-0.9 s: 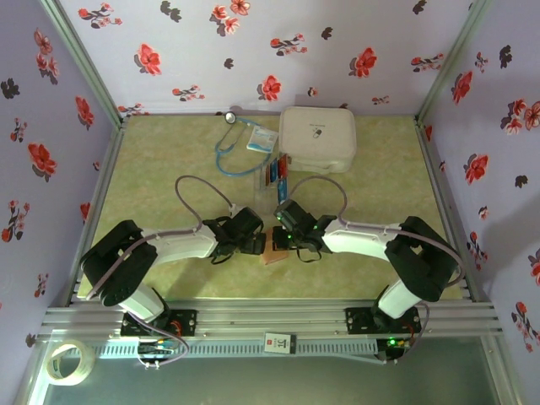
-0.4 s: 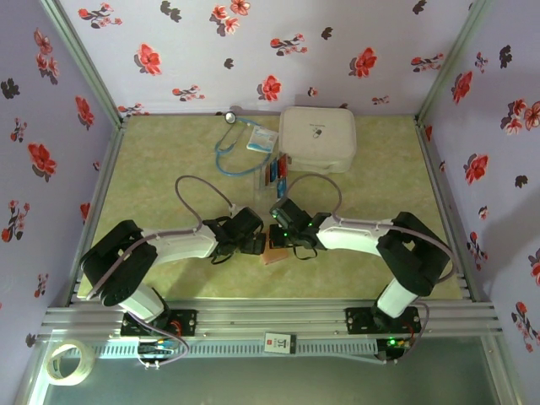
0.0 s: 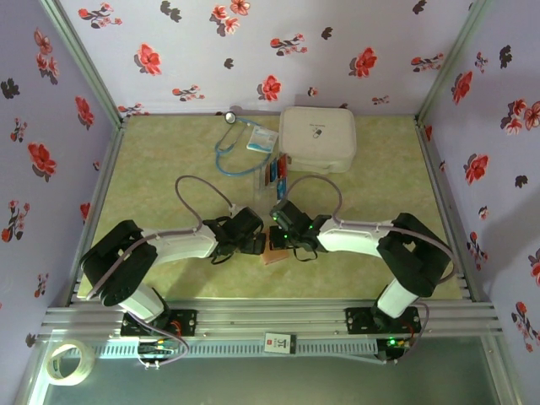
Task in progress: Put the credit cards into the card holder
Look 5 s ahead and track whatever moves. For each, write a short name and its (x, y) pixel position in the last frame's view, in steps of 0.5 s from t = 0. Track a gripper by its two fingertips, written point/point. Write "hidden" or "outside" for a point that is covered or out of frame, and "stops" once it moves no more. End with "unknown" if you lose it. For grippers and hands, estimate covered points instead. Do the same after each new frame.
robot's left gripper: (229, 237)/(258, 241) (229, 237)/(258, 241) (230, 237)/(258, 241) (230, 237)/(258, 241) (230, 237)/(259, 242) (205, 208)/(235, 205) (157, 193)/(191, 191) (135, 202)/(167, 196) (145, 196)/(174, 192) (148, 188)/(177, 186) (149, 188)/(178, 186)
robot's right gripper: (274, 239)/(274, 239) (273, 241)/(273, 241) (272, 242)/(272, 242) (272, 244)/(272, 244) (271, 252)/(283, 251) (284, 229)/(313, 229) (362, 200)/(394, 212) (398, 196)/(426, 214) (382, 189)/(410, 202) (372, 184)/(400, 192) (367, 184)/(396, 191)

